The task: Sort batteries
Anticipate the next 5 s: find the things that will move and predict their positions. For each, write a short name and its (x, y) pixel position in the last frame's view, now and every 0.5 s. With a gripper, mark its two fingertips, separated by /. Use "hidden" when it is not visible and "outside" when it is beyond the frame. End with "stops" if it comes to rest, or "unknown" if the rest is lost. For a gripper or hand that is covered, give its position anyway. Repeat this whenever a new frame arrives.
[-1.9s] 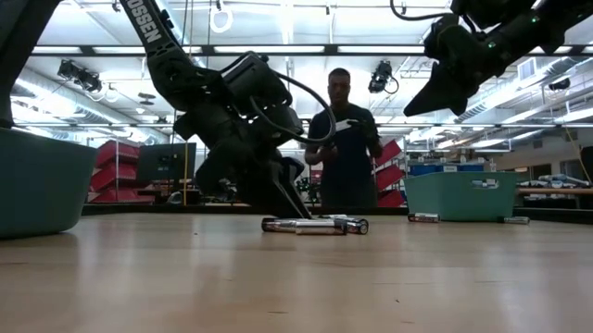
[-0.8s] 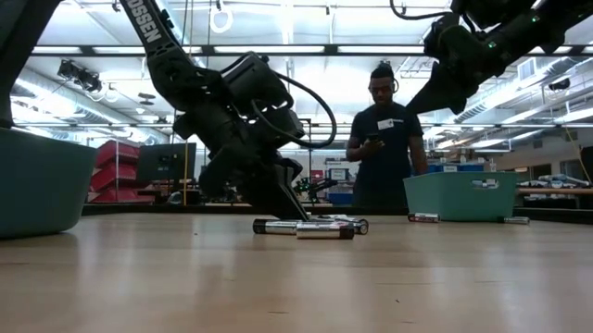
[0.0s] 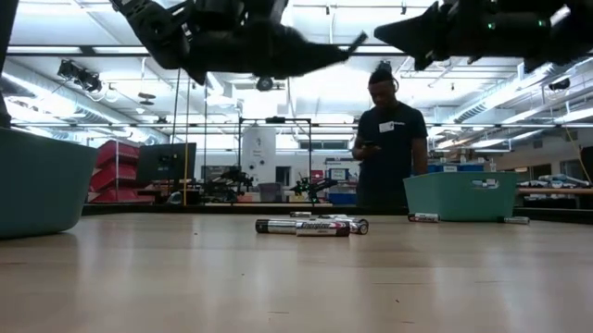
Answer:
black and copper battery: (356, 44) (355, 29) (357, 34) (359, 33) (359, 32) hidden hidden hidden hidden hidden hidden
robot's left gripper: (345, 54)/(345, 54) (346, 35)/(346, 35) (352, 37)/(352, 37) (354, 40)/(354, 40) (354, 39)/(354, 37) (342, 106)/(347, 102) (344, 97)/(349, 92) (346, 92)/(351, 84) (342, 106)/(348, 99) (336, 129)/(337, 124) (303, 174)/(294, 167)
robot's right gripper: (375, 34)/(375, 34) (372, 14)/(371, 16) (340, 19)/(341, 24) (339, 13)/(339, 16) (341, 8)/(341, 9) (368, 47)/(369, 47) (438, 122)/(440, 123) (436, 147)/(439, 147) (429, 143)/(432, 144) stops

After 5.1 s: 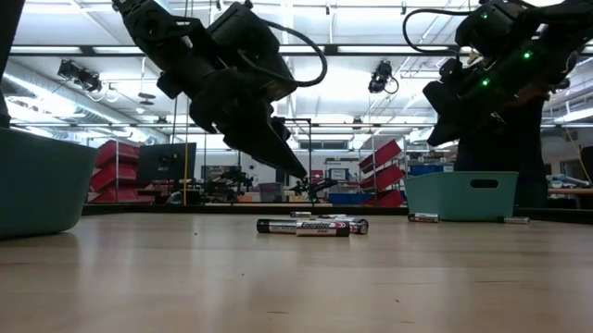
black and copper battery: hidden hidden hidden (304, 227) (305, 226) (308, 226) (316, 210) (341, 123) (356, 49) (356, 24) (355, 11)
silver Energizer battery: (322, 228) (322, 228) (322, 228) (326, 230) (342, 231) (366, 233) (390, 234) (414, 237) (445, 239) (483, 242) (523, 245)
robot's left gripper: (302, 176)/(294, 170) (313, 200)/(306, 200) (316, 209)/(311, 210) (315, 222)/(311, 224) (314, 227)/(311, 228) (312, 228)/(311, 228) (328, 209)/(328, 209) (345, 118)/(344, 118) (359, 41)/(359, 41) (358, 21)/(359, 21) (358, 3)/(358, 2)
robot's right gripper: (428, 144)/(430, 144) (427, 145)/(429, 145) (425, 145)/(427, 145) (425, 145)/(427, 145) (425, 145)/(427, 145) (425, 144)/(426, 145) (418, 141)/(420, 141) (386, 91)/(387, 92) (371, 12)/(370, 13) (358, 3)/(355, 7) (355, 13)/(351, 16)

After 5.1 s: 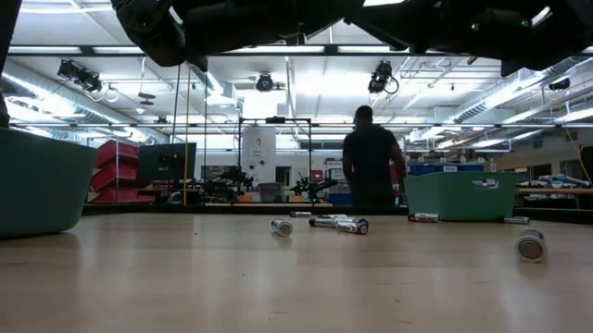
black and copper battery: (355, 8) (356, 23) (356, 19) (355, 11) (353, 6) (354, 7) (363, 32) (372, 63) (428, 115) (446, 150) (450, 162)
silver Energizer battery: (531, 245) (581, 248) hidden hidden hidden hidden hidden hidden hidden hidden hidden
robot's left gripper: (358, 5)/(359, 5) (359, 17)/(359, 16) (357, 12)/(358, 11) outside (357, 0)/outside (358, 16)/(360, 14) (352, 61)/(357, 61) (336, 88)/(344, 91) (314, 103)/(323, 109) stops
robot's right gripper: (354, 13)/(351, 16) outside outside outside outside outside (353, 7)/(353, 8) (371, 52)/(371, 52) (417, 107)/(418, 107) (443, 151)/(444, 151) (439, 159)/(447, 160)

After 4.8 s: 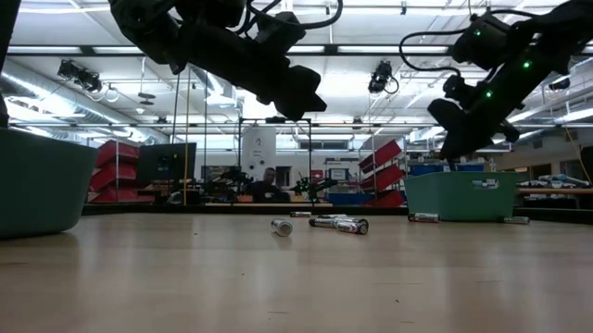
robot's left gripper: (315, 101)/(324, 106) (314, 102)/(324, 108) (334, 131)/(332, 132) (310, 179)/(309, 182) (316, 189)/(316, 191) (317, 199)/(317, 202) (319, 197)/(319, 200) (320, 195)/(321, 197) (321, 193)/(322, 196) (323, 188)/(324, 191) (319, 180)/(323, 183)
robot's right gripper: (440, 159)/(446, 159) (434, 156)/(444, 157) (398, 122)/(401, 127) (365, 136)/(366, 139) (361, 187)/(361, 187) (354, 204)/(354, 204) (350, 217)/(350, 215) (358, 225)/(359, 223) (355, 231)/(356, 229) (358, 236)/(358, 236) (373, 215)/(373, 215)

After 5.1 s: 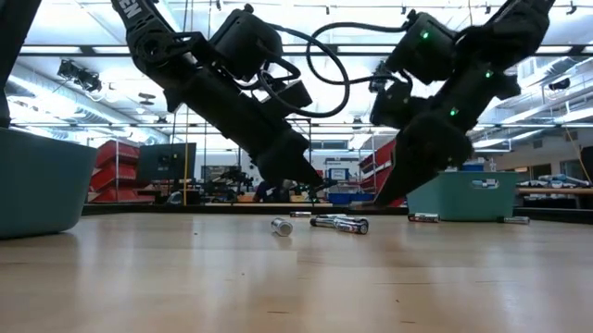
black and copper battery: (365, 205) (423, 157) hidden hidden hidden hidden hidden hidden hidden hidden hidden
robot's left gripper: (316, 178)/(320, 182) (320, 178)/(323, 182) (329, 166)/(332, 169) (333, 129)/(337, 131) (325, 99)/(330, 100) (316, 127)/(317, 127) (304, 138)/(305, 137) (287, 145)/(287, 146) (294, 134)/(294, 134) (302, 119)/(302, 119) (280, 105)/(280, 105)
robot's right gripper: (378, 207)/(378, 207) (426, 158)/(426, 158) (461, 172)/(464, 172) (417, 138)/(421, 139) (389, 105)/(391, 107) (395, 118)/(399, 120) (386, 136)/(389, 137) (388, 131)/(390, 132) (372, 109)/(372, 109) (417, 95)/(417, 95) outside

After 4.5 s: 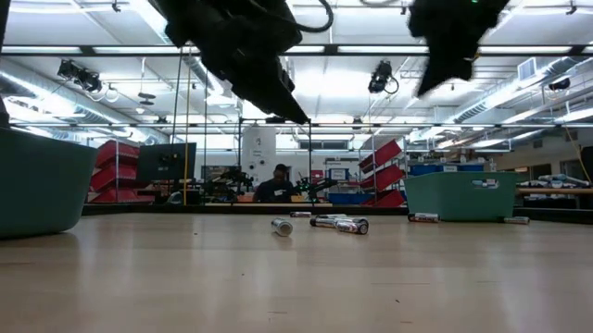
robot's left gripper: (302, 119)/(302, 119) (280, 105)/(280, 105) (292, 91)/(292, 91) (283, 52)/(283, 52) (272, 49)/(272, 49) (276, 57)/(276, 57) (279, 37)/(279, 37) stops
robot's right gripper: (417, 95)/(417, 95) outside outside (591, 160)/(591, 160) outside outside (462, 200)/(462, 200) (550, 208)/(551, 208) outside outside outside

